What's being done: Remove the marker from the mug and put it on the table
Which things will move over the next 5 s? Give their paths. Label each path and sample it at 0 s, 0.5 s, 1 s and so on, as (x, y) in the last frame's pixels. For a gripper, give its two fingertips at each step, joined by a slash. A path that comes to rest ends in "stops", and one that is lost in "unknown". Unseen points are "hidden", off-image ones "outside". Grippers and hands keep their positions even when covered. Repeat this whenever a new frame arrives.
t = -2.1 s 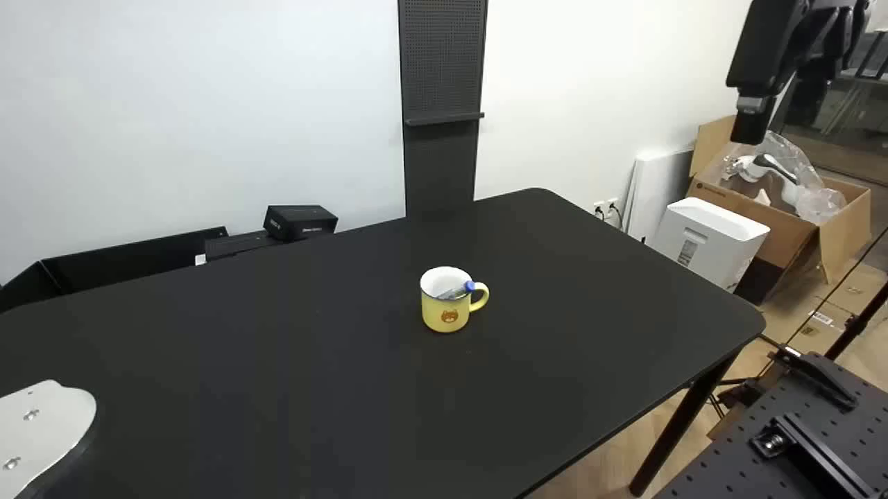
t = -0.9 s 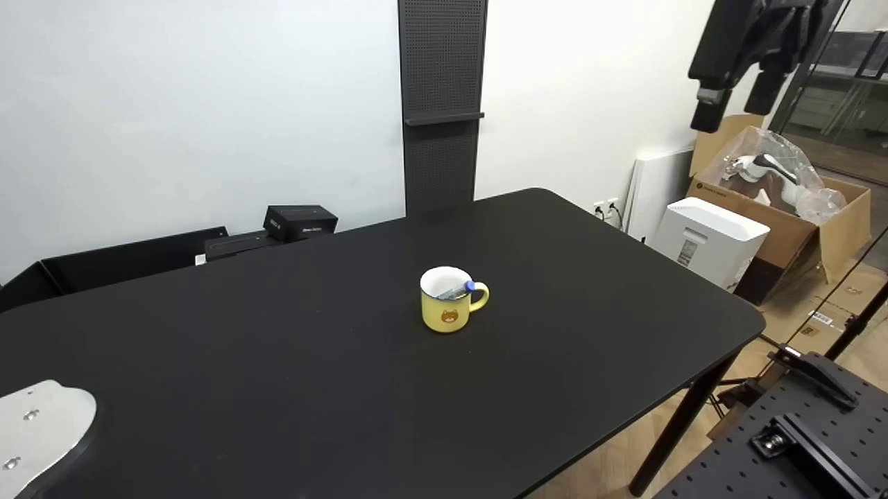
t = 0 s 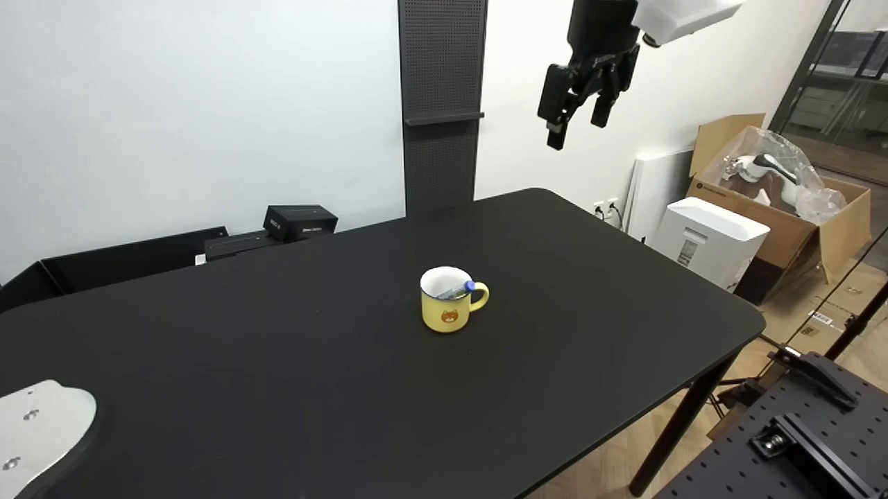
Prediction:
gripper: (595, 124)/(556, 145) (569, 157)/(533, 180) (568, 159)/(533, 183) (546, 188)/(517, 219) (499, 227)/(473, 258) (481, 249)/(451, 277) (485, 256)/(456, 283) (485, 267)/(461, 290) (485, 281)/(476, 289) (484, 289)/(483, 289) (487, 278)/(476, 292)

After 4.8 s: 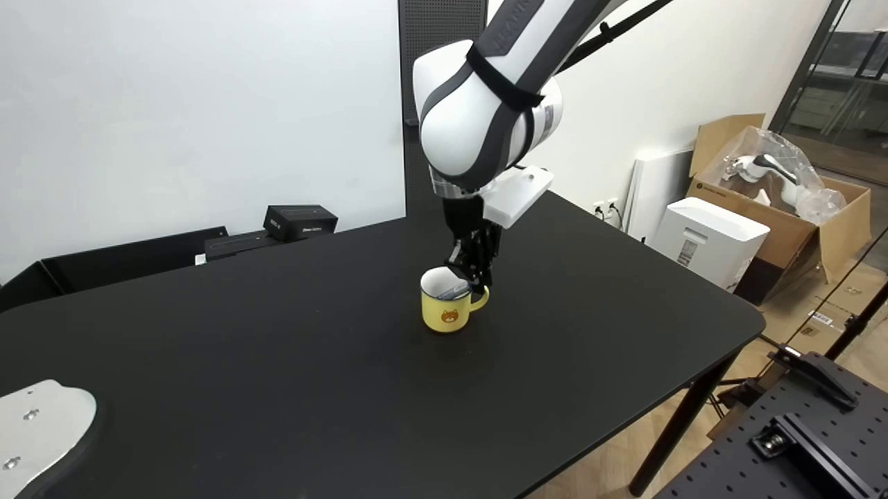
grey marker with blue cap: (450, 295) (450, 295) (452, 294) (452, 295) (452, 295) (451, 293) (439, 271) (425, 247) (402, 279) (377, 339) (375, 341)
gripper: (485, 284)/(479, 291) (487, 269)/(471, 292) (484, 256)/(466, 288) (485, 274)/(474, 295) (482, 285)/(478, 292) (479, 281)/(476, 288) (456, 247)/(453, 254) (444, 221)/(440, 228) (416, 239)/(409, 245) (412, 263)/(405, 269) (456, 260)/(441, 281)

